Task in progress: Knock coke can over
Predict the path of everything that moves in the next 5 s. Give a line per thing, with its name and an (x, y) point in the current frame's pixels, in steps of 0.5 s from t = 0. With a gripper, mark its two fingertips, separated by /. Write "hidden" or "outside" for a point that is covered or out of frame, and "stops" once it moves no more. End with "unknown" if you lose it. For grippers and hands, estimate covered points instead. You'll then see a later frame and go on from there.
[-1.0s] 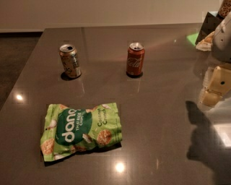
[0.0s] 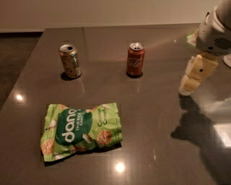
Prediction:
red Coke can: (135, 59) (135, 59) (135, 59) (135, 59) (135, 59) (135, 59) (135, 59) (135, 57) (135, 53) (133, 55) (130, 58)
robot gripper: (183, 93)/(188, 40) (166, 83)/(176, 40) (152, 74)/(163, 43) (141, 69)/(152, 45) (136, 68)/(146, 47) (131, 67)/(138, 49) (130, 63)/(134, 53) (130, 60)/(134, 53) (131, 58)/(135, 50) (129, 59)/(131, 51) (126, 63)/(129, 54)

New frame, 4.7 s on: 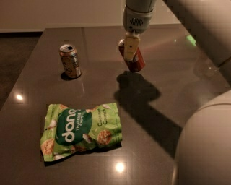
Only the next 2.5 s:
red Coke can: (132, 56) (129, 59) (126, 63) (124, 67) (122, 70) (121, 72)
robot gripper: (128, 60)/(130, 52) (126, 64)/(128, 56) (124, 69)/(125, 60) (122, 74)/(123, 64) (121, 77)/(122, 68) (120, 79)/(121, 70)

